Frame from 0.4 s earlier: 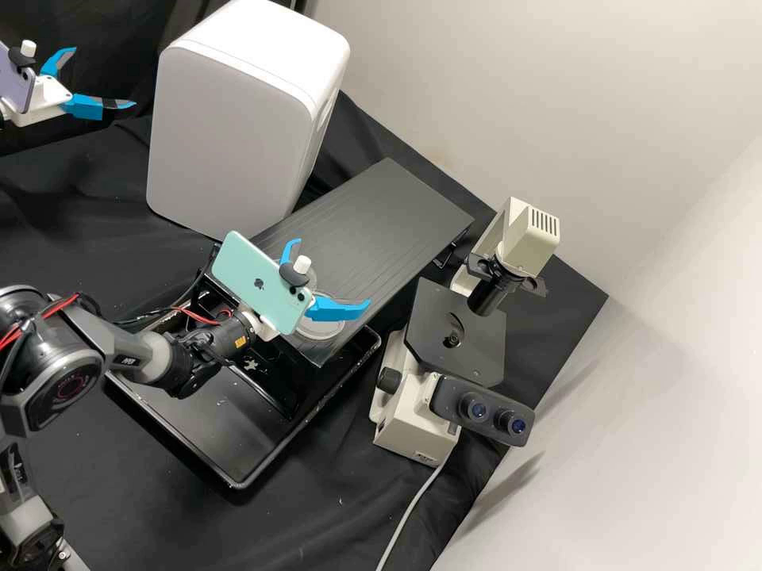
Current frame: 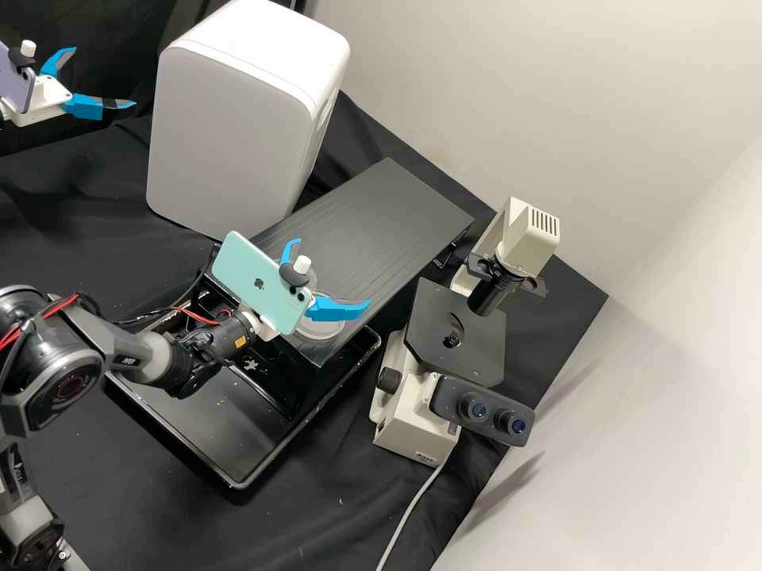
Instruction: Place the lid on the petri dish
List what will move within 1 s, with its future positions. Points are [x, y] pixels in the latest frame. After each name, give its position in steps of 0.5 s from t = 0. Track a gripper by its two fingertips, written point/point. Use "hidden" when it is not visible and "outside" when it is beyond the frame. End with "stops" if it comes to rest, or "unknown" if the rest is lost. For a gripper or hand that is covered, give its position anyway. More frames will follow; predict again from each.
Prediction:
robot's left gripper: [128, 107]/[71, 57] [153, 147]/[110, 89] [152, 202]/[126, 137]

